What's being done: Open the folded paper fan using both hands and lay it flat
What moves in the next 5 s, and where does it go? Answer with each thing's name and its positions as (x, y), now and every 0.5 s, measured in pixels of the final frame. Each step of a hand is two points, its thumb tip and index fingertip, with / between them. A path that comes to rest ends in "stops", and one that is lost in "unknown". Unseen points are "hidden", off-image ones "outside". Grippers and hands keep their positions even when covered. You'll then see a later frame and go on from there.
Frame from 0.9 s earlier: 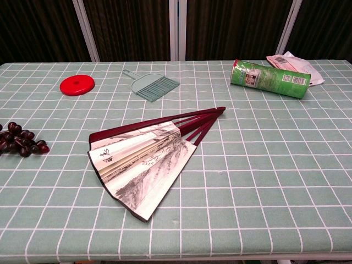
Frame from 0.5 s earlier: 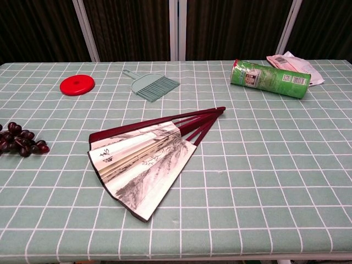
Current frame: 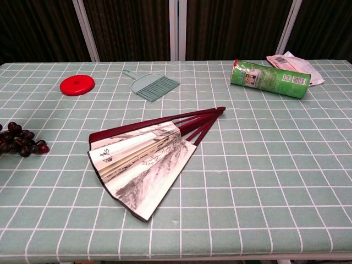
paper folding fan with dark red ribs: (149, 156) (149, 156) (149, 156) (149, 156) (149, 157) (144, 148) (134, 116) (129, 59) (137, 55) (143, 52) (143, 48)
left robot hand: outside (82, 109)/(103, 82) (121, 120)/(136, 101) (139, 129)/(151, 112) (147, 132)/(155, 119) (146, 117)/(152, 106) (139, 80)/(143, 69) (123, 20)/(124, 5) outside outside outside
right robot hand: outside outside outside outside outside outside outside (330, 85)/(329, 69) (253, 76)/(251, 66) (214, 74)/(219, 66) (208, 60)/(219, 54)

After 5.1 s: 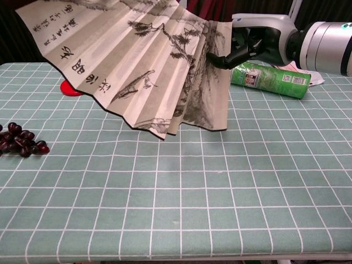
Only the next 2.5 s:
paper folding fan with dark red ribs: (143, 47) (171, 41) (186, 50) (194, 69) (225, 109) (220, 137)
left robot hand: outside (95, 12)/(99, 1) (102, 45)/(108, 18) (103, 82)/(117, 67) (93, 127)/(137, 87) (87, 124)/(126, 76)
right robot hand: (207, 56)/(219, 50) (252, 21)/(264, 14) (281, 23)/(283, 11) (284, 48)/(276, 34) (302, 111)/(279, 85) (299, 160)/(275, 101)

